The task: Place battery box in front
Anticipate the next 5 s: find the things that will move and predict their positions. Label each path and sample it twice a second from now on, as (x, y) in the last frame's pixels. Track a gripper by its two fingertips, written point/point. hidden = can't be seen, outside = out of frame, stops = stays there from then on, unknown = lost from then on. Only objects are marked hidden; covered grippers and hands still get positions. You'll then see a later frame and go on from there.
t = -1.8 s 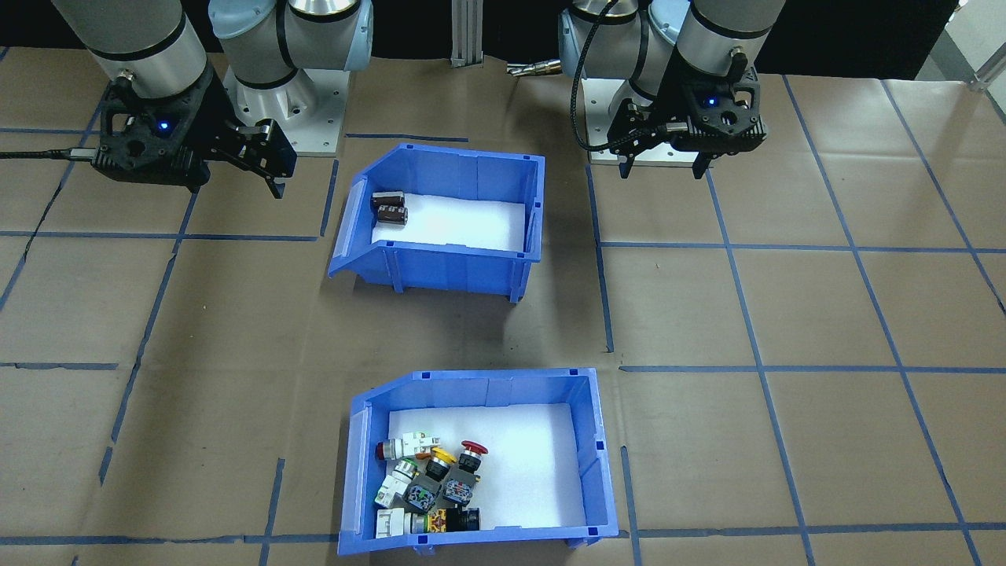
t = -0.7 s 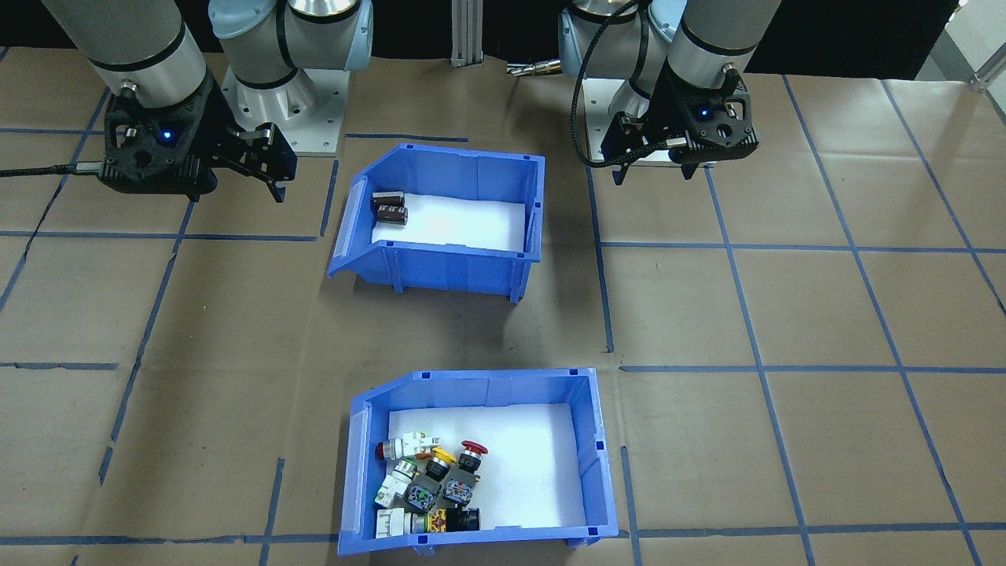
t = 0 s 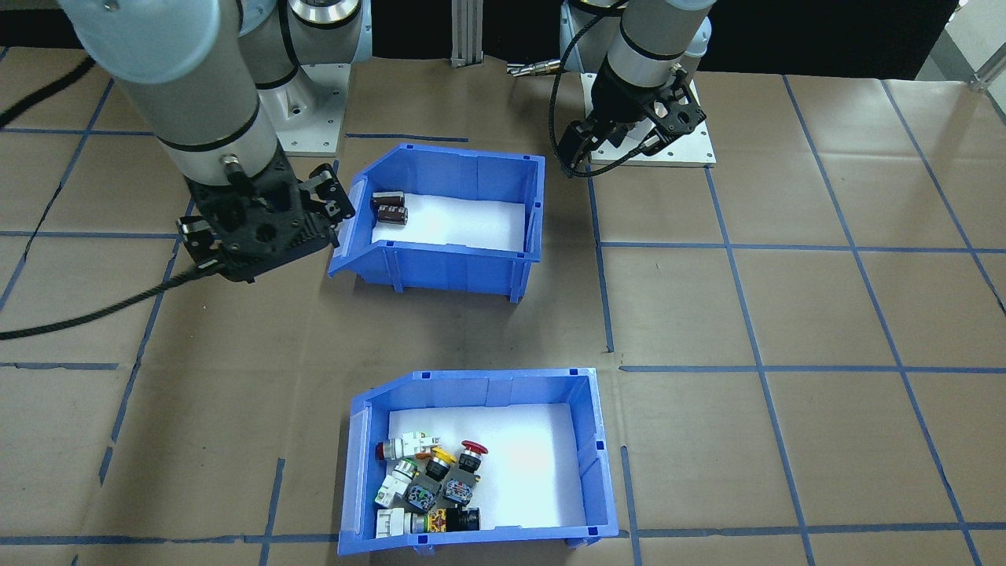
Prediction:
blue bin with dark batteries: (443, 223) (443, 223) (443, 223) (443, 223) (443, 223) (443, 223) (443, 223) (442, 223) (464, 234) (517, 261) (531, 306)
blue bin with push buttons: (478, 461) (478, 461) (478, 461) (478, 461) (478, 461) (472, 462) (421, 470) (370, 478) (301, 468) (204, 430) (152, 393)
left gripper: (332, 248)/(251, 280) (404, 299)/(356, 333) (470, 346)/(452, 382) (484, 363)/(472, 396) (498, 381)/(492, 410) (505, 397)/(503, 423) (458, 403)/(454, 426) (410, 410)/(404, 429) (335, 397)/(327, 414) (220, 356)/(211, 371) (158, 317)/(149, 330)
right gripper: (569, 176)/(637, 154) (539, 163)/(579, 139) (511, 151)/(527, 126) (499, 157)/(511, 133) (487, 162)/(496, 139) (476, 167)/(482, 146) (473, 172)/(478, 154) (470, 176)/(474, 163) (491, 190)/(494, 178) (545, 215)/(548, 203) (560, 260)/(563, 247)

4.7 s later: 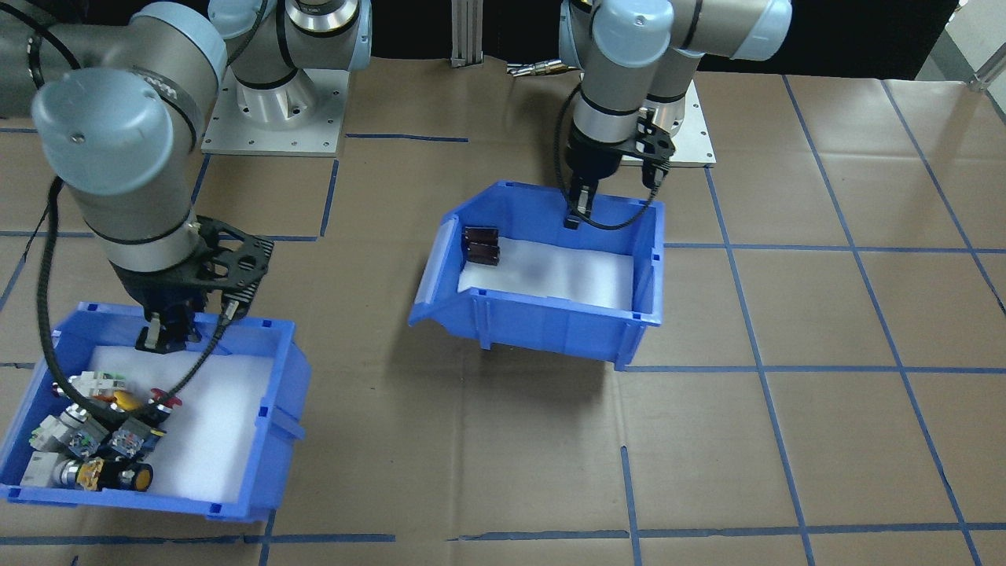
blue bin with dark batteries: (544, 274) (518, 338) (492, 402) (464, 447) (431, 442) stops
blue bin with push buttons: (157, 412) (146, 375) (135, 338) (127, 311) (127, 311) (164, 294) (203, 276) (253, 262) (305, 254) (344, 251) (383, 249)
left gripper: (163, 336)/(154, 351) (152, 298)/(144, 311) (140, 260)/(133, 271) (132, 233)/(126, 242) (132, 233)/(126, 242) (171, 219)/(165, 230) (212, 205)/(207, 216) (265, 194)/(261, 205) (322, 188)/(319, 199) (365, 187)/(362, 198) (408, 186)/(405, 197)
right gripper: (572, 228)/(575, 215) (548, 291)/(551, 277) (525, 353)/(527, 339) (499, 397)/(501, 383) (469, 395)/(472, 379) (515, 379)/(546, 357) (568, 362)/(627, 334) (616, 332)/(702, 312) (641, 298)/(739, 292) (640, 276)/(733, 277) (640, 255)/(727, 261)

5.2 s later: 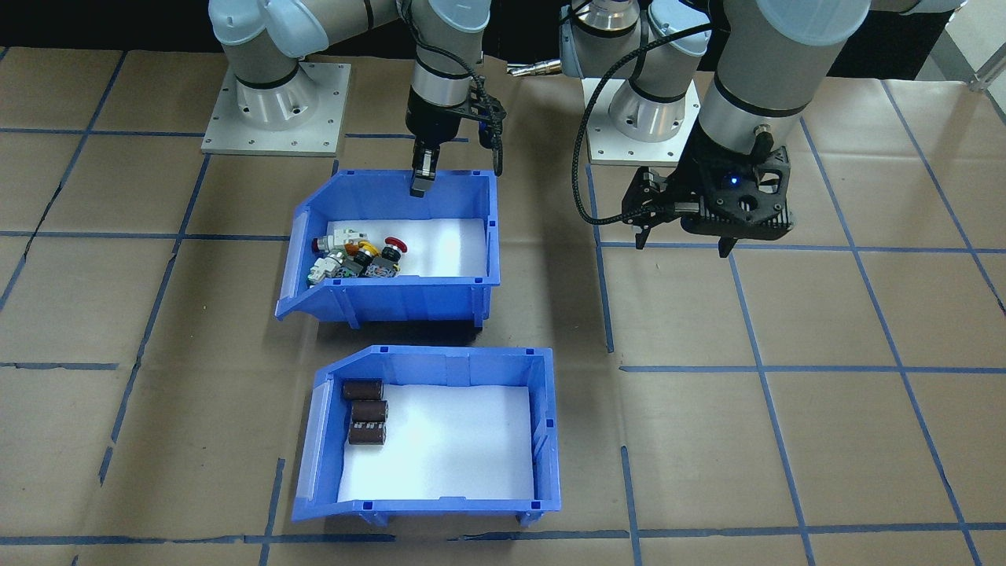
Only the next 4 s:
blue bin with push buttons: (395, 248) (416, 251) stops
left gripper: (421, 186)/(418, 197) (442, 186)/(437, 198) (416, 177)/(395, 201) (386, 168)/(348, 204) (335, 164)/(279, 181) (284, 160)/(210, 158) (259, 173)/(177, 160) (264, 191)/(181, 177) (278, 203)/(195, 190)
right gripper: (640, 248)/(725, 256) (646, 244)/(729, 251) (644, 239)/(726, 245) (641, 234)/(723, 240) (638, 219)/(719, 225) (635, 203)/(715, 209) stops

